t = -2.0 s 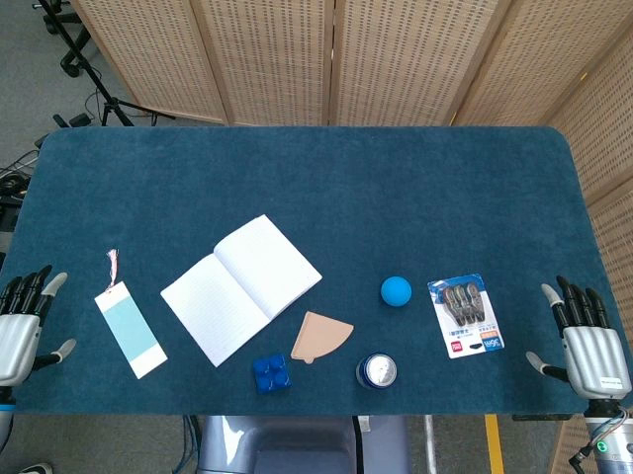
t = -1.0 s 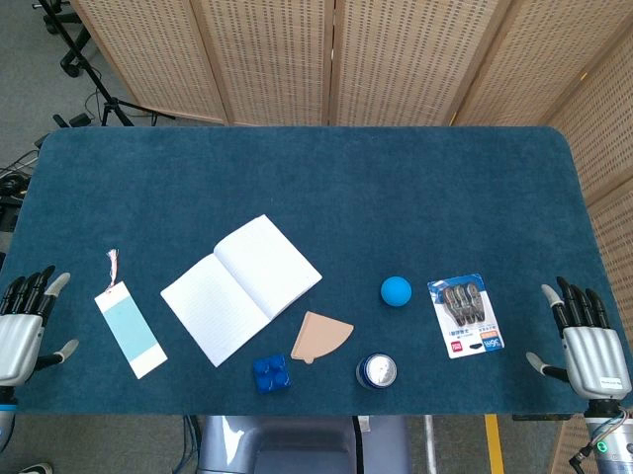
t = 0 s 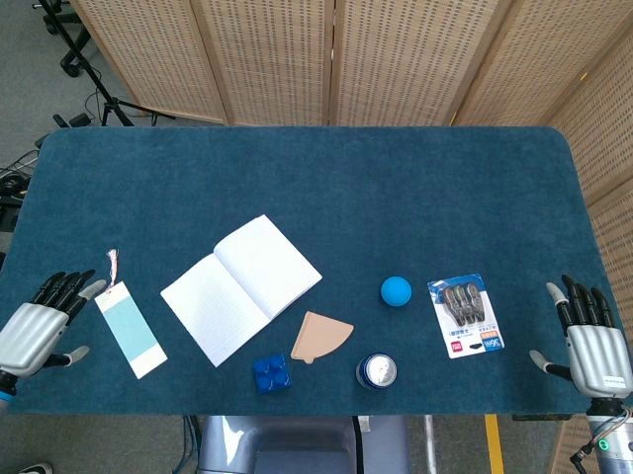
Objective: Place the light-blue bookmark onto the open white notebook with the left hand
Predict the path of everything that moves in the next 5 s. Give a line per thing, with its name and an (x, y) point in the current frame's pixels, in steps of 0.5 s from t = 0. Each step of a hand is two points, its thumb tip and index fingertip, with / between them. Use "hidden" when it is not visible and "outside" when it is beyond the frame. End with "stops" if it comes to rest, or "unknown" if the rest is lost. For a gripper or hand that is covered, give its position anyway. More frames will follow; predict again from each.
left robot hand: (87, 349)/(104, 281) (93, 355)/(130, 299) (99, 355)/(135, 311) (105, 349)/(138, 312) (117, 344)/(150, 315) (121, 343)/(153, 318) (121, 341)/(152, 320) (121, 340)/(152, 321) (121, 338)/(150, 322) (118, 337)/(147, 323) (116, 336)/(145, 324)
right robot hand: (531, 353)/(549, 284) (534, 351)/(552, 283) (537, 350)/(557, 283) (537, 350)/(558, 282) stops

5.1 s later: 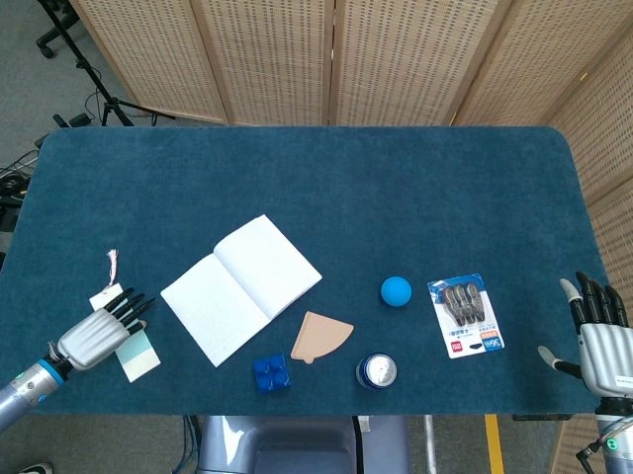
light-blue bookmark with pink tassel: (125, 331) (123, 320) (146, 300) (183, 297) (208, 299) (213, 296) (216, 296) (220, 295) stops
left robot hand: (116, 336)/(144, 324) (113, 325)/(142, 312) (136, 306)/(165, 293) (173, 303)/(203, 290) (198, 306)/(228, 293) (204, 303)/(235, 289) (207, 303)/(239, 289) (210, 304)/(244, 286) (211, 306)/(249, 280) (211, 314)/(242, 283) (210, 340)/(243, 314)

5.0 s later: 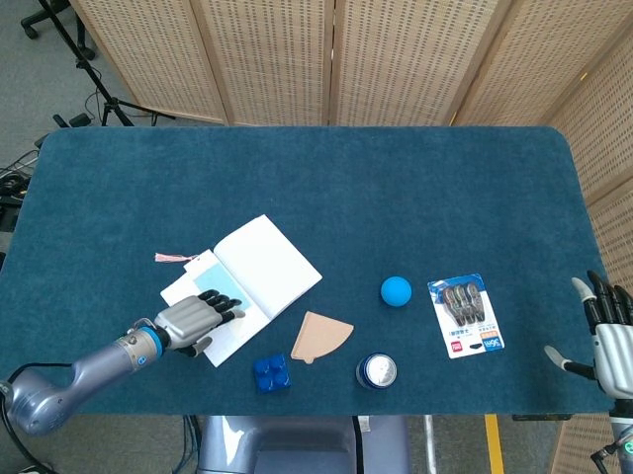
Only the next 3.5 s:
left robot hand: (210, 340)/(243, 314) (209, 346)/(243, 322) (206, 345)/(238, 321) (210, 347)/(243, 322) (211, 346)/(245, 322) (211, 335)/(244, 307) (191, 310)/(219, 269) (144, 311)/(156, 254)

